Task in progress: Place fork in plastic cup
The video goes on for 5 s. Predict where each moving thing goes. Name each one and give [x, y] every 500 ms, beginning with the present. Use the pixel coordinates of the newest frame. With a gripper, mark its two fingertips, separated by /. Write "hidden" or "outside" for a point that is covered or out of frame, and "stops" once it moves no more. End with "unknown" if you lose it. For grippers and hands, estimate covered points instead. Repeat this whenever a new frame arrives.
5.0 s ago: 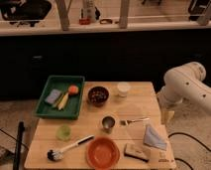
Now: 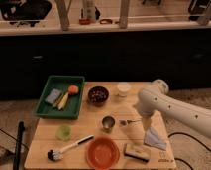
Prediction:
robot's right gripper: [146, 129]/[135, 109] [145, 129]/[133, 110] [145, 129]/[132, 111] [145, 129]/[132, 111] [146, 129]/[132, 111] [146, 129]/[132, 112] [146, 129]/[132, 112] [145, 129]/[132, 112] [143, 129]/[130, 111] [139, 127]/[131, 115] [136, 123]/[134, 120]

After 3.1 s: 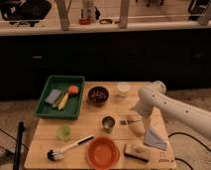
metal fork: [133, 121] [133, 121] [133, 121] [133, 121] [133, 121] [130, 121] [128, 120] [125, 120] [123, 120] [121, 119] [118, 119]
robot's right gripper: [146, 129]/[132, 112] [145, 129]/[132, 112] [142, 129]/[130, 112] [139, 126]/[131, 116] [136, 122]/[135, 120] [136, 122]/[135, 121] [137, 121]/[136, 120] [138, 112]/[137, 111] [136, 110]/[136, 109] [134, 110]/[133, 109] [129, 110]/[128, 109]

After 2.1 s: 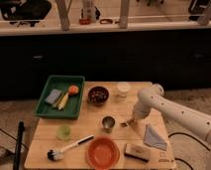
metal fork: [132, 121] [130, 121] [127, 120] [125, 120] [123, 120] [120, 119] [118, 119] [116, 119] [113, 118] [111, 118] [107, 118]
robot's right gripper: [136, 121]/[135, 120] [136, 122]/[135, 121] [137, 120]/[137, 119] [138, 111]/[137, 110] [136, 111]/[135, 110] [134, 111]/[133, 109] [128, 111]/[127, 110] [123, 112]/[122, 111] [120, 113]/[119, 112] [117, 114]/[115, 113] [112, 115]/[111, 114]

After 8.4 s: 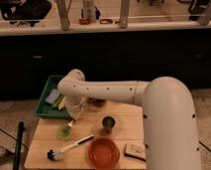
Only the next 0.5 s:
metal fork: [72, 123] [66, 126]
robot's right gripper: [76, 120]/[75, 119] [71, 122]/[69, 121]

